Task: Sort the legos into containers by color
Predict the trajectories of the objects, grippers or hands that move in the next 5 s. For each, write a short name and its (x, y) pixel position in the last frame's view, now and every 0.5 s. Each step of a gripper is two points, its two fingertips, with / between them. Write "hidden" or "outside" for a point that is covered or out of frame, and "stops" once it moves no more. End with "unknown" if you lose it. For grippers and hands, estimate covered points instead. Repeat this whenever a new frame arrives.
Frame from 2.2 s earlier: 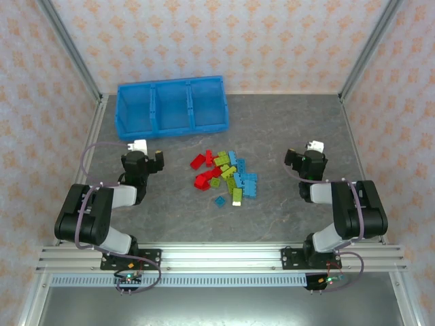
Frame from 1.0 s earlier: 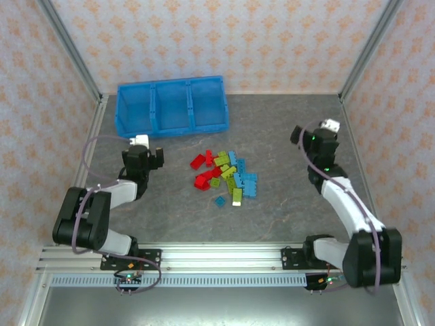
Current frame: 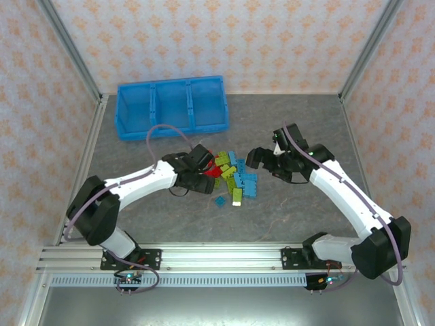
long blue brick: (241, 166) (241, 166) (241, 166) (241, 166) (241, 166) (241, 166) (241, 166) (241, 166) hidden hidden (201, 115)
robot's left gripper: (191, 182)/(208, 187) (200, 181)/(207, 183) (163, 131)/(171, 130) (136, 121)/(142, 118) (131, 113)/(141, 107) (164, 122)/(180, 125) (167, 147)/(186, 162) (165, 146)/(185, 162) (161, 145)/(182, 159) (155, 144)/(178, 156) (155, 145)/(178, 157)
robot's right gripper: (250, 163)/(272, 172) (250, 166)/(272, 175) (240, 161)/(262, 170) (243, 160)/(265, 170) (246, 159)/(267, 169) (243, 173)/(261, 179) (237, 164)/(249, 166) (238, 165)/(247, 167) (240, 137)/(247, 138) (212, 110)/(218, 111) (207, 110)/(218, 111)

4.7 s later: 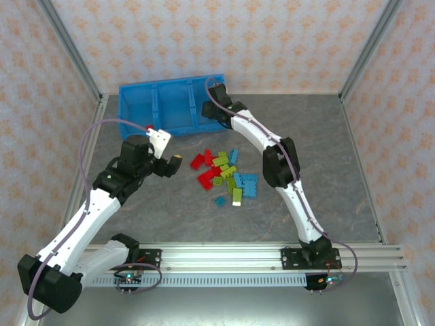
long green brick: (220, 161) (220, 161) hidden hidden (222, 165) (222, 166) (225, 168) hidden hidden hidden (181, 117)
small red brick: (213, 160) (213, 160) hidden hidden (212, 162) (213, 165) (216, 168) (217, 170) (216, 168) stops
long green brick: (229, 173) (229, 173) (229, 173) (229, 174) (230, 176) (230, 176) (231, 177) (234, 183) stops
small green brick: (225, 168) (225, 168) hidden hidden (226, 171) (226, 171) (227, 173) (230, 178) stops
long green brick: (231, 185) (231, 185) (231, 185) (231, 187) (232, 188) (232, 189) (233, 190) (234, 196) stops
green and white brick: (237, 197) (237, 197) (237, 197) (237, 198) (237, 200) (237, 200) (237, 202) (237, 211) stops
long blue brick: (238, 180) (238, 180) (238, 180) (238, 181) (239, 184) (239, 184) (240, 186) (242, 194) stops
robot's left gripper: (154, 144)/(177, 156) (161, 145)/(183, 154) (215, 155)/(229, 162) (215, 154)/(226, 161) (216, 158)/(226, 164) (218, 160)/(223, 164) (221, 163)/(227, 168) (226, 169)/(230, 172) (227, 165)/(227, 166) (187, 103)/(187, 103) (177, 106)/(181, 105)
robot's right gripper: (206, 109)/(215, 110) (219, 116)/(231, 117) (254, 152)/(271, 153) (258, 153)/(275, 155) (258, 153)/(275, 156) (258, 152)/(275, 155) (258, 151)/(275, 155) (257, 152)/(275, 155) (257, 152)/(275, 155) (260, 147)/(279, 151) (249, 141)/(268, 145)

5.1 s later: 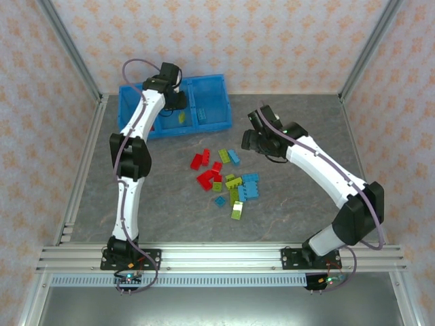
long blue brick: (234, 157) (234, 157) (234, 157) hidden hidden hidden (217, 117) stops
long red brick: (196, 162) (196, 162) (196, 162) (196, 162) (196, 162) (196, 162) hidden hidden (191, 149) hidden (133, 126)
long red brick: (205, 182) (205, 182) (205, 182) (205, 182) (205, 182) (205, 182) (205, 182) (206, 196) (205, 202) stops
robot's left gripper: (177, 106)/(181, 105) (173, 98)/(181, 99) (168, 147)/(183, 156) (164, 138)/(182, 149) (156, 135)/(175, 144) (155, 136)/(175, 144) (184, 154)/(199, 158) (190, 163)/(202, 166) (191, 160)/(197, 162) (129, 110)/(136, 108) (135, 119)/(144, 115)
robot's right gripper: (249, 142)/(268, 146) (237, 147)/(255, 149) (230, 160)/(242, 160) (236, 143)/(240, 144) (210, 107)/(214, 108) (208, 111)/(217, 112) (239, 132)/(259, 133) (243, 139)/(266, 140) (240, 140)/(264, 142) (239, 138)/(262, 141) (245, 138)/(268, 141)

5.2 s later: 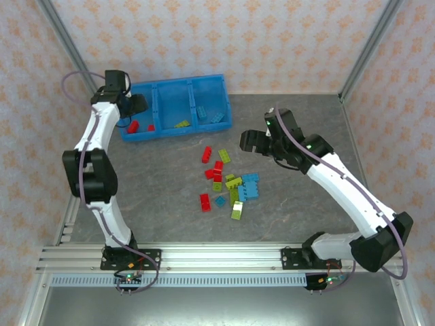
long green brick: (224, 156) (224, 156) (225, 156) (225, 146) (224, 137) hidden hidden (171, 117) stops
long red brick: (207, 154) (207, 154) (207, 154) (207, 154) (207, 154) (207, 154) (207, 154) (207, 154) (207, 154) (207, 154) (174, 138)
robot's left gripper: (131, 110)/(142, 106) (156, 136)/(173, 143) (171, 154)/(187, 170) (170, 151)/(187, 169) (145, 140)/(170, 150) (128, 139)/(157, 142) (129, 139)/(157, 143) (135, 141)/(161, 144) (191, 146)/(209, 150) (203, 154)/(211, 155) (193, 143)/(197, 144)
robot's right gripper: (245, 140)/(268, 144) (228, 151)/(248, 152) (217, 155)/(233, 155) (226, 155)/(232, 155) (201, 116)/(207, 116) (173, 116)/(178, 116) (165, 110)/(176, 110) (196, 119)/(213, 117) (235, 150)/(262, 149) stops

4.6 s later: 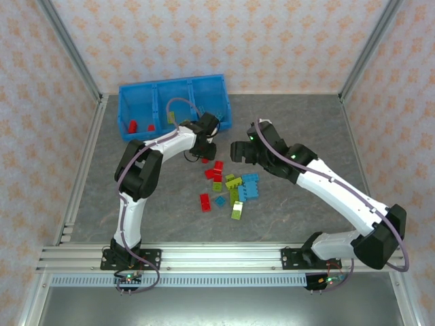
long red brick: (207, 154) (166, 135) (133, 119) hidden hidden hidden (145, 124) stops
small green brick: (230, 178) (230, 178) (230, 178) hidden hidden hidden hidden hidden hidden (230, 161) (230, 161)
robot's left gripper: (203, 154)/(210, 156) (180, 130)/(184, 130) (134, 114)/(138, 113) (132, 110)/(141, 107) (172, 121)/(182, 125) (167, 135)/(179, 144) (163, 134)/(176, 143) (162, 133)/(175, 142) (144, 127)/(167, 134) (129, 126)/(158, 131) (128, 126)/(158, 131)
robot's right gripper: (237, 148)/(263, 148) (235, 148)/(261, 148) (234, 146)/(260, 146) (238, 142)/(264, 144) (229, 163)/(251, 162) (210, 186)/(224, 187) (212, 185)/(225, 186) (220, 184)/(223, 185) (191, 131)/(194, 132) (177, 118)/(179, 118) (167, 109)/(177, 109)

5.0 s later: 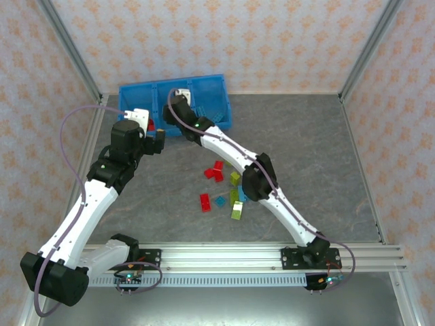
long blue brick: hidden (256, 177) (256, 173) (257, 170) (258, 167) hidden hidden (211, 98) stops
robot's left gripper: (128, 126)/(158, 131) (145, 127)/(171, 135) (191, 145)/(208, 164) (188, 144)/(206, 162) (177, 138)/(198, 155) (152, 129)/(179, 141) (149, 128)/(176, 139) (151, 132)/(177, 138) (193, 162)/(211, 161) (198, 172)/(214, 170) (197, 176)/(204, 175)
robot's right gripper: (167, 109)/(177, 109) (211, 124)/(227, 123) (257, 159)/(272, 163) (252, 172)/(263, 181) (256, 147)/(261, 152) (213, 102)/(219, 103) (208, 102)/(220, 103) (230, 111)/(249, 113) (250, 145)/(274, 150) (247, 148)/(271, 154) (243, 150)/(267, 157)

